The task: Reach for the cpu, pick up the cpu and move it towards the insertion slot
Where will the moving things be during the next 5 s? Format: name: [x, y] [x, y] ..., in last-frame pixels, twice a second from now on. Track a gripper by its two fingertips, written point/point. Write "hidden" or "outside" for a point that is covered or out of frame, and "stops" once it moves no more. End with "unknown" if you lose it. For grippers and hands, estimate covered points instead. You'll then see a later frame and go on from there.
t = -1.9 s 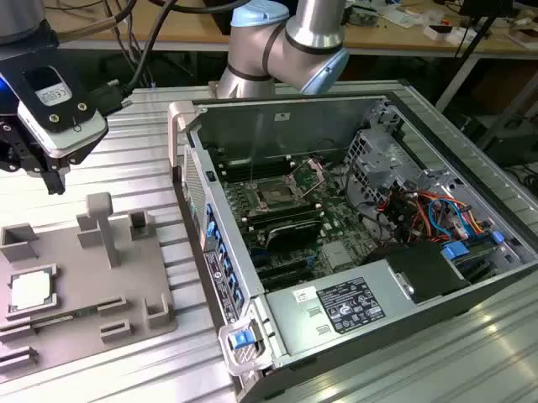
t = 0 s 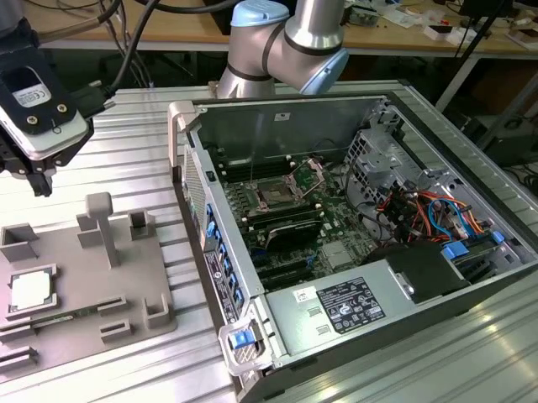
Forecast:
gripper: [51, 200]/[51, 200] [47, 201]/[46, 201] [41, 202]/[40, 202] [30, 204]/[30, 204] [20, 206]/[19, 206] [11, 207]/[11, 207] outside outside outside outside [5, 208]/outside

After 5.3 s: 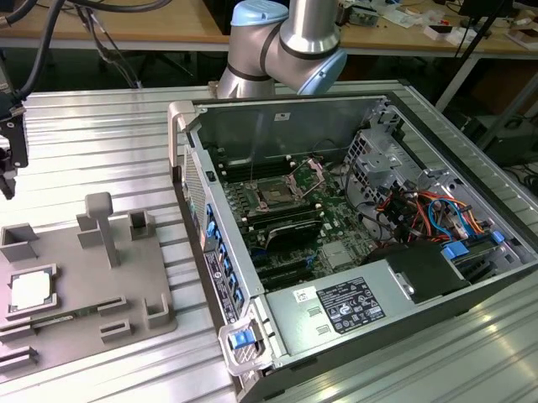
gripper: [13, 205]/outside [18, 206]/outside [20, 213]/outside [22, 219]/outside [23, 221]/outside stops

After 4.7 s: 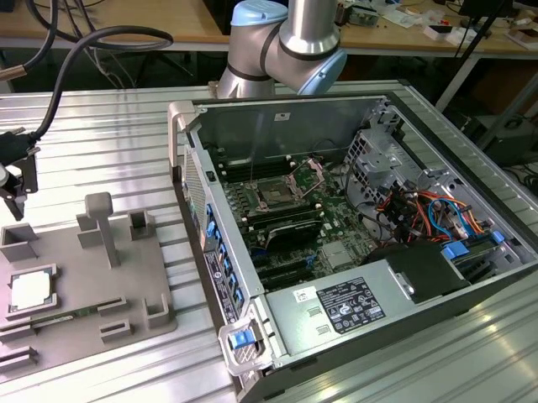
gripper: [25, 224]/outside [25, 224]/outside [26, 226]/outside [27, 231]/outside [29, 239]/outside [30, 240]/outside [30, 241]/outside [31, 242]/outside [32, 243]/outside [33, 246]/outside [35, 250]/outside

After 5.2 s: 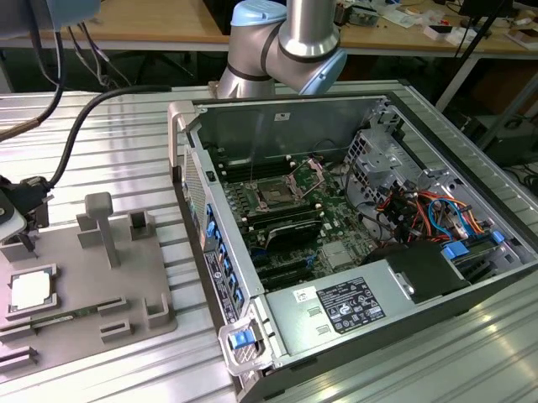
gripper: [36, 253]/outside [37, 256]/outside [38, 257]/outside [39, 260]/outside [40, 263]/outside [41, 265]/outside [42, 266]/outside [42, 268]/outside [44, 272]/outside [47, 276]/outside [52, 280]/[2, 293]

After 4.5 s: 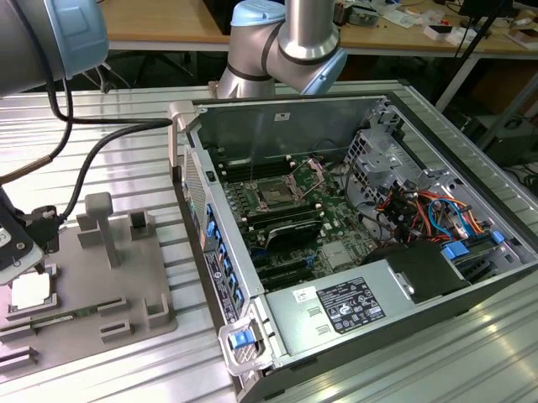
gripper: [47, 276]/outside [52, 280]/[2, 293] [54, 282]/[5, 296] [56, 285]/[8, 298] [59, 287]/[11, 301] [61, 288]/[13, 302] stops

